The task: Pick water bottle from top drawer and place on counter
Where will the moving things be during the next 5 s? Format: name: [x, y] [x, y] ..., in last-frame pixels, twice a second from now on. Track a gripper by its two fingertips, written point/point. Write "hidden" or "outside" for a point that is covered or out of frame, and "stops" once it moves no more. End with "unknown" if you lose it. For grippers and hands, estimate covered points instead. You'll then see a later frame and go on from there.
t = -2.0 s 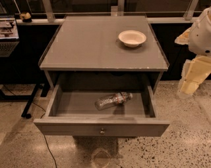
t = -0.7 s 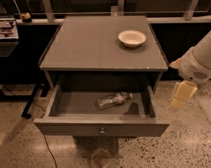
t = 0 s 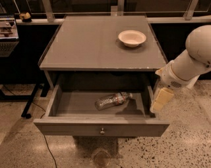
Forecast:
robot gripper with yellow fingers: [153, 111]/[156, 73] [154, 112]/[157, 73] [150, 113]/[156, 74] [142, 113]/[147, 77] [135, 112]/[138, 78] [127, 111]/[131, 76] [120, 111]/[125, 76] [119, 111]/[126, 78] [117, 111]/[124, 78] [115, 111]/[120, 78] [111, 112]/[114, 80]

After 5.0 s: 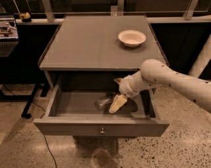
clear plastic water bottle: [113, 101] [113, 101] [113, 101] [113, 101] [113, 101] [113, 102] [113, 105] [113, 105] [114, 105] [114, 105] [115, 103]
robot gripper with yellow fingers: [111, 112]/[114, 80] [112, 113]/[116, 81] [112, 115]/[117, 83] [112, 116]/[116, 85] [112, 116]/[115, 86] [111, 117]/[114, 88] [109, 116]/[112, 92] [109, 114]/[110, 96] [109, 113]/[110, 98] [109, 113]/[110, 99] [108, 111]/[109, 97]

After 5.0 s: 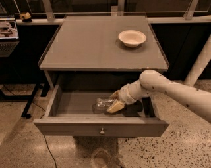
clear plastic water bottle: [115, 103] [113, 99] [112, 93] [111, 86] [109, 79] [108, 68] [107, 59] [103, 57] [101, 56] stops
robot gripper with yellow fingers: [108, 111]/[109, 97] [107, 108]/[108, 94] [105, 102]/[107, 88] [105, 96]/[105, 81] [104, 89]/[104, 73] [102, 78]/[102, 60] [100, 69]/[101, 51] [96, 65]/[97, 49] [94, 64]/[95, 48] [92, 63]/[94, 48] [92, 63]/[94, 48]

